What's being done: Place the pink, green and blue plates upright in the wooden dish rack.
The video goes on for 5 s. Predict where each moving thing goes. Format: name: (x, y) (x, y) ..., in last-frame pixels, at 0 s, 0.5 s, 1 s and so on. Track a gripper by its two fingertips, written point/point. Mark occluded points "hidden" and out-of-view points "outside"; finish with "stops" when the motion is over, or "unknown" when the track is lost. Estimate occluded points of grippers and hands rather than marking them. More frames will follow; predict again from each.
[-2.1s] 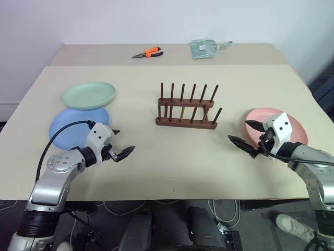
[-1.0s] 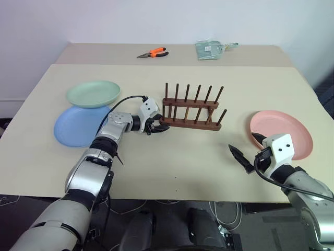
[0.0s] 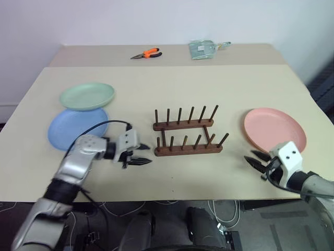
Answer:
wooden dish rack: (188, 134) (195, 134) (192, 122) (191, 116) stops
pink plate: (275, 131) (284, 138) (281, 136) (280, 134) (278, 115) (245, 55) (223, 79) (223, 99) stops
green plate: (87, 96) (99, 94) (95, 95) (93, 96) (93, 95) (93, 95) (92, 95) (92, 95) (91, 95) (100, 77) (110, 59)
blue plate: (78, 129) (89, 124) (85, 126) (84, 126) (85, 126) (84, 126) stops
left gripper: (151, 148)/(152, 161) (169, 155)/(171, 157) (168, 146)/(170, 147) (169, 145)/(170, 147) (173, 146)/(175, 149) (168, 141)/(169, 143) (169, 134)/(171, 138) (141, 118)/(149, 125) (69, 99)/(75, 93) (83, 87)/(87, 84) (97, 75)/(100, 74)
right gripper: (250, 151)/(244, 156) (216, 153)/(213, 154) (240, 138)/(230, 146) (265, 130)/(251, 143) (262, 119)/(258, 123) (247, 59)/(243, 59) (232, 68)/(225, 68) (245, 63)/(227, 68) (197, 68)/(178, 94) (197, 75)/(178, 100) (197, 81)/(179, 107)

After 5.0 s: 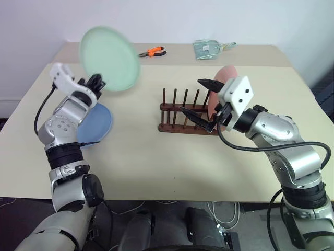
green plate: (110, 59) (172, 45) (165, 58) (197, 58) (199, 76) (193, 96) stops
blue plate: (82, 125) (79, 126) (79, 126) (80, 124) (77, 127) (77, 127) (78, 127) (93, 108) (116, 85) (139, 84) (136, 83)
left gripper: (97, 75)/(100, 74) (150, 63)/(153, 63) (131, 27)/(135, 27) (122, 101)/(140, 113) (146, 124)/(159, 143) (133, 124)/(147, 139) (58, 114)/(73, 108) (59, 111)/(63, 108) (83, 84)/(87, 83) (107, 74)/(110, 74) (101, 77)/(106, 77)
right gripper: (197, 81)/(179, 107) (172, 75)/(166, 102) (168, 87)/(169, 93) (192, 76)/(188, 77) (197, 83)/(190, 84) (200, 70)/(180, 82) (179, 48)/(156, 81) (157, 76)/(143, 109) (148, 96)/(141, 123) (137, 107)/(138, 115) (141, 99)/(138, 122)

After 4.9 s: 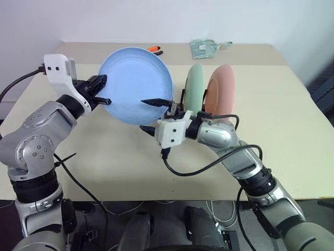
pink plate: (220, 97) (220, 97) (220, 98) (219, 97) (218, 97) (217, 97) (220, 97) (223, 98) (227, 98) stops
green plate: (194, 96) (194, 96) (195, 97) (195, 96) (197, 96) (200, 97) (204, 98) (208, 98) (208, 99) (198, 97) (198, 98)
blue plate: (136, 86) (138, 70) (140, 54) (149, 54) (156, 72) (163, 90) (167, 93) (170, 95) stops
left gripper: (104, 75)/(107, 75) (89, 82)/(101, 84) (73, 89)/(94, 92) (97, 115)/(117, 124) (114, 123)/(131, 134) (130, 130)/(146, 143) (147, 133)/(161, 149) (168, 136)/(179, 157) (171, 137)/(181, 159) (165, 136)/(176, 157) (145, 130)/(158, 147)
right gripper: (140, 100)/(139, 125) (141, 92)/(136, 109) (142, 83)/(134, 92) (155, 73)/(144, 75) (161, 70)/(149, 71) (166, 67)/(154, 66) (189, 88)/(178, 89) (216, 115)/(214, 117) (217, 114)/(215, 116) (211, 109)/(210, 111) (233, 109)/(231, 112)

